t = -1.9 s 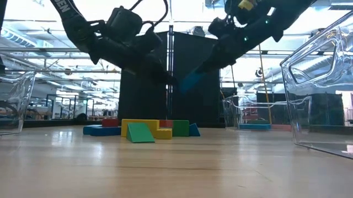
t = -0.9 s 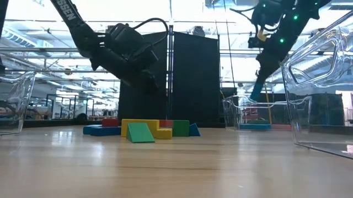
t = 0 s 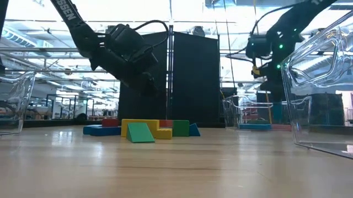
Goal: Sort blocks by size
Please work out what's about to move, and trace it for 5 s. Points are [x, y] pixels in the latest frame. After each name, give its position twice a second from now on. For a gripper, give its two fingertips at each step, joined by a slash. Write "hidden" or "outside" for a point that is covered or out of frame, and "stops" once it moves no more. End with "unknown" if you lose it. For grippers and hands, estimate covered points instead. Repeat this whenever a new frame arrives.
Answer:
light blue rectangular block: [277, 112] [261, 122] stops
robot's left gripper: [164, 100]/[165, 101] [162, 102]/[164, 103] [150, 114]/[152, 115] [136, 116]/[139, 116] [119, 113]/[127, 113] [112, 115]/[122, 114] [103, 117]/[116, 117] [108, 117]/[121, 116] [108, 125]/[127, 123] [100, 125]/[124, 123] [93, 129]/[112, 130]
robot's right gripper: [275, 105]/[276, 104] [263, 103]/[267, 100] [259, 88]/[265, 87] [250, 81]/[255, 81] [243, 76]/[248, 76] [244, 85]/[248, 84] [242, 83]/[246, 82] [241, 82]/[245, 82] [242, 86]/[246, 85] stops

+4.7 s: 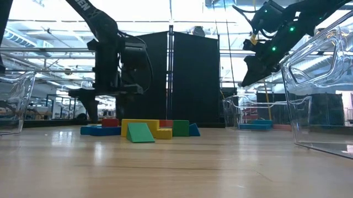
flat yellow rectangular block: hidden hidden hidden [139, 110] [167, 85] [177, 75] [173, 75] [168, 79] stops
robot's left gripper: [95, 125]/[117, 124] [93, 130]/[112, 131] [109, 130]/[115, 130] [137, 112]/[141, 111] [178, 82]/[178, 77] [180, 75]/[180, 69] [175, 78]/[173, 73] [172, 82]/[169, 78] [173, 79]/[171, 75] [173, 79]/[171, 75] [174, 83]/[172, 79]
robot's right gripper: [242, 86]/[246, 85] [242, 86]/[246, 85] [242, 87]/[246, 87] [235, 82]/[238, 83] [225, 72]/[225, 72] [207, 78]/[204, 74] [189, 79]/[185, 72] [186, 70]/[181, 63] [179, 77]/[174, 69] [177, 72]/[174, 68] [178, 75]/[176, 72]

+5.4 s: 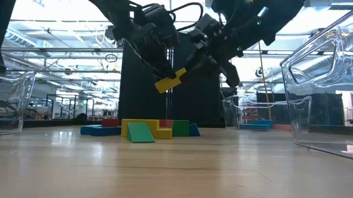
flat yellow rectangular block: [171, 80] [199, 79] [233, 79] [255, 87] [266, 94] [268, 103] [268, 108] [280, 128] stops
robot's left gripper: [176, 81]/[174, 76] [163, 72]/[162, 69] [147, 88]/[147, 86] [142, 97]/[141, 95] [142, 98]/[142, 97] [143, 97]/[143, 97] [140, 99]/[140, 99] [143, 97]/[142, 97] [149, 92]/[146, 90] [161, 105]/[157, 105] [163, 113]/[158, 110]
robot's right gripper: [179, 76]/[177, 73] [204, 73]/[203, 71] [240, 74]/[240, 73] [259, 83]/[260, 82] [269, 89]/[271, 88] [269, 98]/[270, 98] [268, 99]/[270, 99] [263, 98]/[267, 98] [243, 82]/[247, 83] [238, 62]/[241, 66] [237, 59]/[240, 62]

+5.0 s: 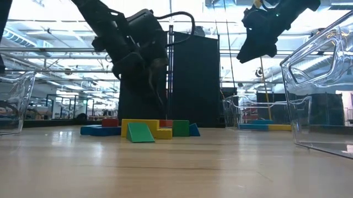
dark teal rectangular block: hidden hidden hidden hidden hidden [173, 103] [175, 92] [177, 79] [179, 69] [182, 67] [184, 66]
large yellow block: [140, 128] [132, 129] stops
robot's left gripper: [163, 113]/[158, 110] [160, 131]/[163, 131] [160, 133]/[161, 134] [160, 133]/[161, 133] [161, 130]/[162, 130] [167, 111]/[167, 110] [171, 95]/[170, 92] [172, 87]/[170, 81] [176, 75]/[173, 67] [181, 72]/[179, 65] [182, 71]/[181, 64]
robot's right gripper: [237, 59]/[240, 62] [236, 57]/[239, 61] [236, 57]/[239, 61] [234, 64]/[236, 67] [233, 66]/[235, 69] [235, 76]/[235, 77] [212, 70]/[211, 71] [202, 74]/[198, 71] [194, 68]/[191, 62] [198, 70]/[195, 64] [203, 73]/[200, 67]

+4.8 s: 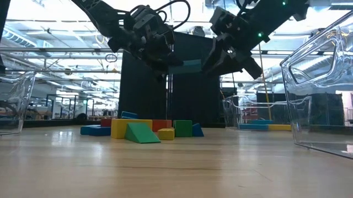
dark teal rectangular block: [184, 67] [185, 66] [185, 61] [184, 56] [197, 60] [218, 72] [240, 84] [252, 97] [257, 110] [263, 123] [263, 123]
robot's left gripper: [182, 70]/[181, 63] [183, 69]/[182, 62] [184, 68]/[183, 61] [182, 64]/[181, 57] [178, 53]/[175, 41] [167, 64]/[167, 52] [164, 76]/[161, 67] [161, 81]/[158, 74] [158, 85]/[156, 81] [153, 89]/[150, 86] [118, 105]/[115, 100]
robot's right gripper: [205, 75]/[202, 69] [195, 65]/[193, 59] [194, 63]/[193, 60] [195, 61]/[195, 59] [198, 63]/[198, 61] [219, 67]/[220, 66] [248, 82]/[249, 82] [254, 90]/[255, 90] [253, 91]/[257, 90] [249, 89]/[254, 89] [231, 78]/[235, 80]

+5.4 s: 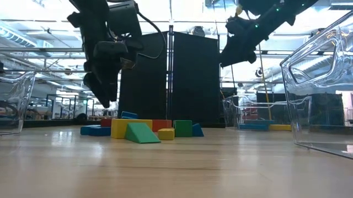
light blue rectangular block: [93, 130] [93, 130] [100, 130] [117, 130] [115, 130] [111, 130] [108, 128] [112, 115] [131, 90] [150, 66] [159, 57]
dark blue flat block: [104, 131] [104, 131] [104, 132] [117, 133] stops
large yellow block: [131, 129] [131, 129] [132, 129] [139, 129] stops
robot's left gripper: [107, 107]/[113, 101] [94, 122]/[102, 119] [89, 126]/[99, 127] [115, 126]/[119, 126] [115, 117]/[124, 115] [111, 134]/[123, 136] [116, 135]/[120, 136] [125, 113]/[125, 112] [149, 88]/[149, 84] [161, 64]/[159, 58] [169, 56]/[167, 49]
robot's right gripper: [216, 62]/[220, 65] [216, 61]/[219, 64] [215, 57]/[218, 61] [213, 53]/[216, 58] [212, 51]/[215, 56] [212, 52]/[215, 56] [212, 52]/[215, 56] [213, 56]/[214, 59] [199, 71]/[195, 69] [181, 58]/[179, 54] [177, 48]/[175, 44]

